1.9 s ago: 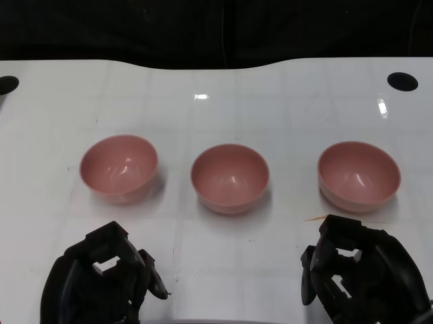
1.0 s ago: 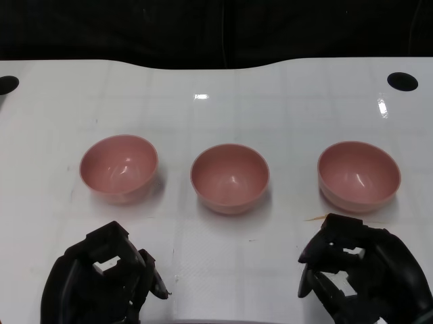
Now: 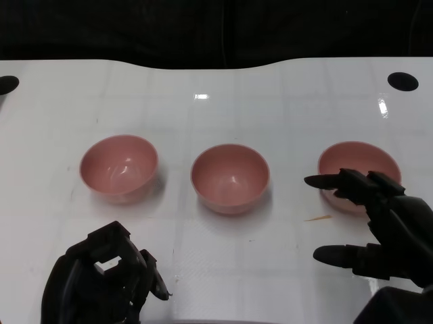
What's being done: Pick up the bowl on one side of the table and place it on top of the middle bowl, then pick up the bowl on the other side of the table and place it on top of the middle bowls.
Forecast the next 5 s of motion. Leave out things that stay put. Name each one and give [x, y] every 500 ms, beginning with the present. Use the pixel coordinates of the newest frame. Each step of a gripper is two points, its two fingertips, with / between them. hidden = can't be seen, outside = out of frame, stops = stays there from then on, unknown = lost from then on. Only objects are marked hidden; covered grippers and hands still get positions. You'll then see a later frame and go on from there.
pink bowl: [359, 177] [359, 177] [359, 177] [359, 177] [363, 176] [361, 170] [350, 137] [295, 115] [256, 125] [238, 142] [233, 156]
left gripper: [167, 299]/[156, 261] [168, 300]/[157, 262] [168, 302]/[157, 263] [168, 303]/[157, 264] [168, 306]/[156, 266] [170, 309]/[158, 268] stops
right gripper: [313, 254]/[304, 180] [332, 238]/[323, 164] [341, 230]/[332, 158] [340, 231]/[329, 164] [341, 222]/[333, 173] [340, 208]/[335, 176] [325, 179]/[331, 158] [283, 163]/[284, 143] [252, 173]/[250, 152] [240, 188]/[235, 166] [238, 199]/[226, 176]

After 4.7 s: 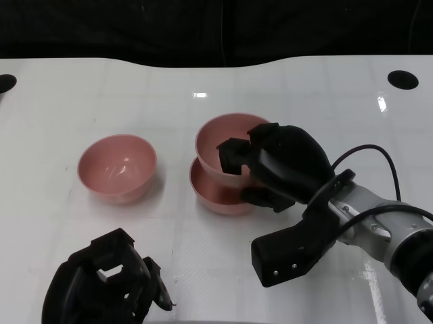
pink bowl: [237, 151] [231, 160] [225, 170] stops
left gripper: [171, 310]/[160, 269] [172, 311]/[161, 269] [173, 312]/[162, 270] [173, 312]/[162, 270] [174, 312]/[162, 270] [174, 311]/[162, 269] [173, 310]/[162, 268] [174, 303]/[165, 269] [171, 272]/[172, 240] [162, 248]/[164, 178] [146, 224]/[150, 144]
right gripper: [240, 195]/[233, 173] [236, 201]/[221, 177] [231, 207]/[209, 180] [231, 207]/[205, 173] [244, 227]/[211, 180] [242, 230]/[208, 174] [247, 230]/[219, 180] [272, 249]/[251, 234] [300, 271]/[281, 276] [318, 285]/[299, 296] [320, 283]/[302, 296]

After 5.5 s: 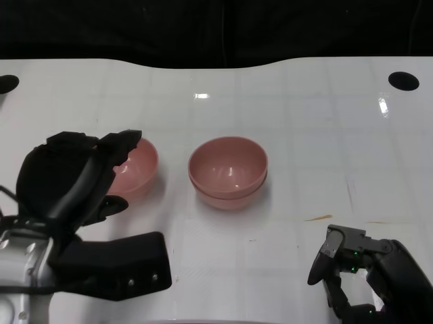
pink bowl: [227, 171] [227, 171] [230, 171] [233, 171] [236, 171] [236, 173] [236, 173] [236, 173] [236, 173] [236, 173] [233, 174]
pink bowl: [119, 169] [119, 169] [132, 168] [145, 167] [158, 167] [167, 120] [190, 99] [227, 111] [242, 127] [239, 161] [226, 165]
pink bowl: [227, 177] [227, 177] [230, 177] [233, 178] [236, 178] [236, 180] stops
left gripper: [129, 205]/[140, 139] [129, 211]/[141, 153] [131, 202]/[142, 156] [134, 192]/[142, 160] [136, 183]/[142, 164] [138, 136]/[146, 123] [155, 122]/[160, 120] [189, 130]/[191, 132] [208, 157]/[219, 153] [199, 177]/[206, 174] [196, 189]/[200, 184]

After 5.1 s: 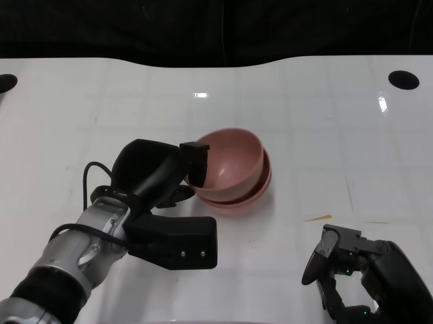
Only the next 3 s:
pink bowl: [232, 175] [232, 176] [242, 169] stops
pink bowl: [224, 165] [229, 171] [242, 162] stops
pink bowl: [233, 182] [233, 182] [242, 176] stops
left gripper: [196, 191]/[199, 186] [197, 197]/[206, 186] [206, 195]/[227, 152] [205, 198]/[228, 136] [187, 223]/[203, 152] [183, 260]/[191, 197] [183, 300]/[182, 248]

